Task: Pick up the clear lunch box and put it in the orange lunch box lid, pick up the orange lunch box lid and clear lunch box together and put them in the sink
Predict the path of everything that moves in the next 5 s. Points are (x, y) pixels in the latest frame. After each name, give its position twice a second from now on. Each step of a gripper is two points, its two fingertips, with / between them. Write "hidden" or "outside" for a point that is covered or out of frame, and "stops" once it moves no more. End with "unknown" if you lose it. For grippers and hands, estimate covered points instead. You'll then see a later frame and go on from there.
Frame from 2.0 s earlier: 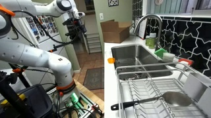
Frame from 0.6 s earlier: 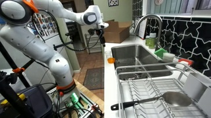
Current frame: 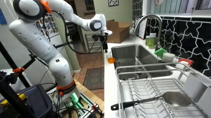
clear lunch box: (108, 54) (108, 54) (108, 54) (108, 54) (107, 51) (108, 53) (110, 56) (110, 57) (110, 58) stops
gripper: (107, 52)/(104, 50) (109, 54)/(107, 51) (109, 56)/(108, 54) (109, 55)/(108, 54) (108, 52)/(108, 51) (109, 53)/(109, 53) (110, 57)/(110, 56) (111, 58)/(111, 58) (111, 59)/(111, 59) (110, 61)/(110, 59) (110, 62)/(109, 58)

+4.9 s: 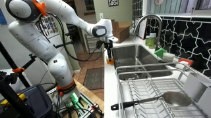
clear lunch box: (110, 60) (110, 60) (110, 59) (111, 57) (111, 51) (121, 59) (131, 68) (135, 74) (135, 76) stops
orange lunch box lid: (110, 61) (110, 61) (110, 61) (111, 58) (112, 53) (121, 60) (131, 69) (135, 75) (135, 77) stops
gripper: (110, 61)/(110, 58) (110, 63)/(109, 60) (109, 63)/(109, 62) (111, 60)/(111, 60) (112, 55)/(112, 55) (121, 63)/(121, 62) (128, 72)/(129, 72) (132, 76)/(132, 75) (132, 78)/(132, 78) (131, 79)/(132, 78) (131, 78)/(133, 75)

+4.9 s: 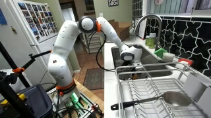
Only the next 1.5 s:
gripper: (132, 79)/(133, 76) (130, 77)/(133, 71) (132, 73)/(134, 67) (129, 68)/(129, 63)

